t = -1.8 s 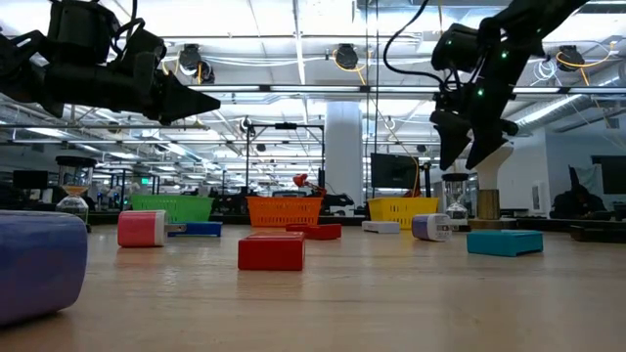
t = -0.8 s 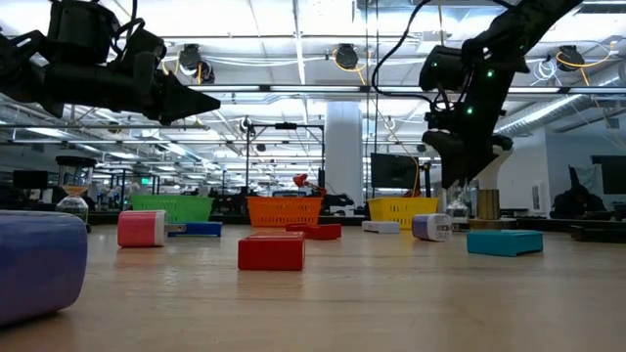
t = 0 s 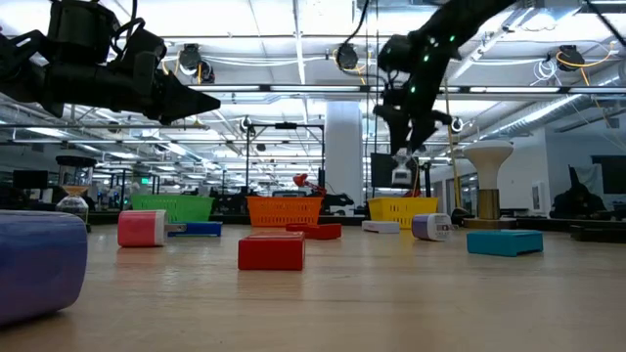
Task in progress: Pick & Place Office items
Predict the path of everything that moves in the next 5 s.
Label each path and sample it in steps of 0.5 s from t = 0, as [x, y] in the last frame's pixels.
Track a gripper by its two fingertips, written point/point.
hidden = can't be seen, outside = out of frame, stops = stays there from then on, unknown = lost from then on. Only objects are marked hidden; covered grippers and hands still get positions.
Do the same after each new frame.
glass hourglass with black caps: [402, 164] [400, 187] [400, 196] [400, 200] stops
blue rectangular adapter: [195, 229] [195, 229] [195, 229] [195, 229] [195, 229] [195, 229] [195, 229] [195, 229] [195, 229] [203, 225] [238, 192]
robot's left gripper: [222, 102]/[222, 102] [222, 102]/[222, 102] [222, 102]/[222, 102] [222, 102]/[222, 102] [222, 102]/[222, 102] [222, 101]/[222, 101] [228, 137]/[228, 137] [224, 186]/[223, 184] [210, 204]/[207, 203] [209, 229]/[206, 233] [255, 179]/[263, 178]
robot's right gripper: [394, 156]/[408, 155] [394, 182]/[407, 180] [391, 187]/[404, 185] [392, 190]/[407, 188] [397, 147]/[411, 147] [395, 136]/[396, 136] [392, 129]/[392, 129] stops

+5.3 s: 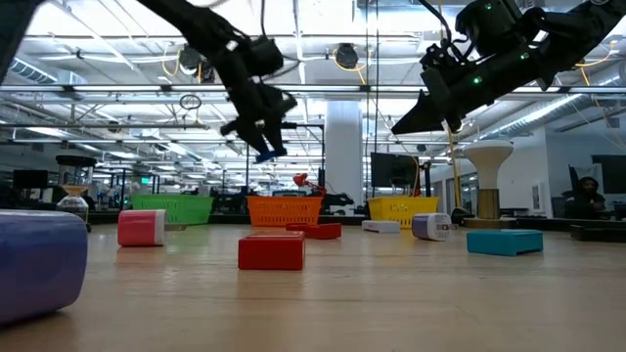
robot's left gripper: [273, 159]/[283, 157] [274, 195]/[287, 193] [268, 212]/[282, 211] [265, 216]/[280, 215] [265, 201]/[286, 198] [275, 149]/[279, 148] [271, 123]/[272, 122] [254, 125]/[255, 124] [255, 124]/[254, 123] [255, 121]/[255, 120] [256, 119]/[255, 118]
robot's right gripper: [392, 129]/[392, 129] [392, 130]/[392, 130] [392, 130]/[392, 130] [392, 130]/[392, 130] [392, 130]/[392, 130] [392, 130]/[392, 130] [391, 129]/[392, 129] [397, 134]/[398, 134] [433, 152]/[438, 156] [435, 215]/[455, 214] [428, 242]/[443, 237]

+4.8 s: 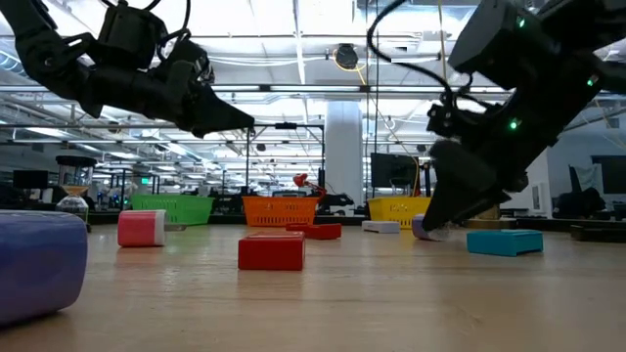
purple and white charger: [431, 227] [420, 210] [370, 155] [357, 132] [342, 124] [328, 113] [314, 89] [301, 65] [300, 60] [302, 60] [307, 74]
robot's left gripper: [256, 121]/[256, 120] [256, 126]/[255, 124] [311, 162]/[315, 130] [336, 147]/[343, 108] [341, 133]/[345, 97] [342, 130]/[344, 102] [326, 87]/[320, 65] [313, 60]/[303, 36] [315, 60]/[306, 36] [317, 61]/[308, 37] [306, 81]/[292, 46]
robot's right gripper: [427, 233]/[446, 229] [419, 223]/[424, 219] [364, 165]/[365, 157] [355, 146]/[355, 136] [349, 138]/[349, 128] [328, 137]/[328, 125] [341, 105]/[346, 87] [302, 55]/[305, 46] [299, 49]/[300, 44] [286, 62]/[287, 56] [299, 73]/[302, 68]

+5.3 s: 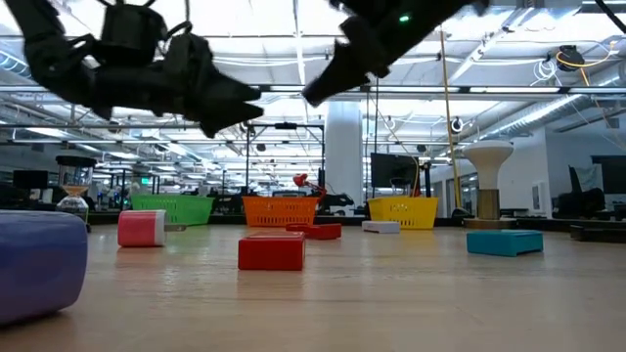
purple and white charger: [315, 94] [290, 184] [292, 210] [294, 217] [294, 220] [294, 220] [294, 220] [294, 220] [294, 220] [286, 220] [278, 221]
robot's left gripper: [263, 111]/[260, 96] [236, 146]/[238, 144] [230, 157]/[230, 157] [230, 158]/[230, 158] [231, 158]/[231, 158] [232, 167]/[232, 166] [270, 172]/[272, 172] [283, 183]/[302, 178] [282, 208]/[309, 201] [287, 214]/[311, 210] [281, 220]/[299, 219]
robot's right gripper: [306, 103]/[311, 102] [286, 196]/[291, 196] [289, 226]/[294, 224] [290, 232]/[296, 230] [284, 221]/[294, 216] [326, 159]/[328, 160] [378, 144]/[378, 144] [382, 130]/[382, 130] stops

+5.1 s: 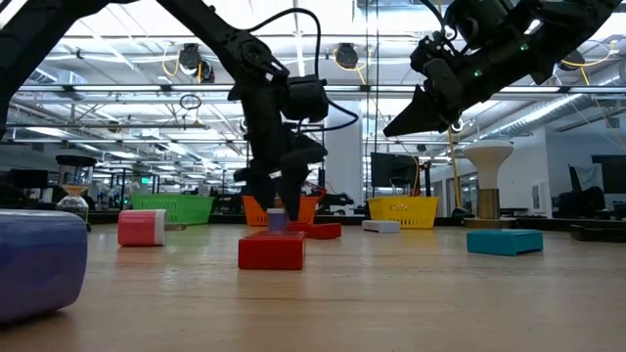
purple and white charger: [277, 221] [275, 221] [259, 206] [220, 168] [181, 143] [176, 162] [171, 181] [167, 197] hidden hidden hidden
robot's left gripper: [275, 222]/[292, 221] [263, 221]/[283, 220] [260, 221]/[266, 221] [209, 150]/[208, 152] [173, 153]/[180, 155] [175, 187]/[184, 188] [173, 200]/[183, 201] [166, 209]/[176, 210] [165, 209]/[180, 210] [170, 188]/[184, 189] [206, 138]/[209, 137]

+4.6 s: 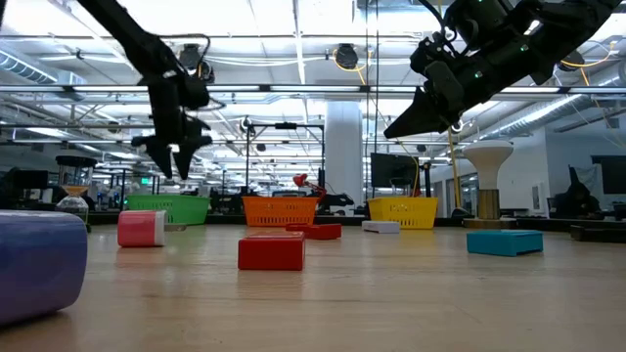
white rectangular adapter: [380, 227] [380, 227] [380, 227] [380, 227] [380, 227] [380, 227] [378, 227] [365, 192] [320, 159] [298, 166] [291, 177]
robot's left gripper: [171, 178]/[185, 179] [218, 127]/[219, 126] [235, 115]/[235, 114] [246, 123]/[245, 123] [246, 124]/[246, 123] [246, 125]/[245, 124] [243, 134]/[243, 134] [224, 151]/[225, 151] [220, 148]/[221, 148] stops
robot's right gripper: [384, 132]/[384, 132] [383, 131]/[383, 131] [388, 139]/[388, 139] [401, 187]/[407, 188] [376, 205]/[395, 206] [369, 228]/[392, 227] [372, 233]/[385, 232] [362, 198]/[375, 200] [310, 151]/[322, 154] [291, 181]/[300, 183] [293, 179]/[297, 179]

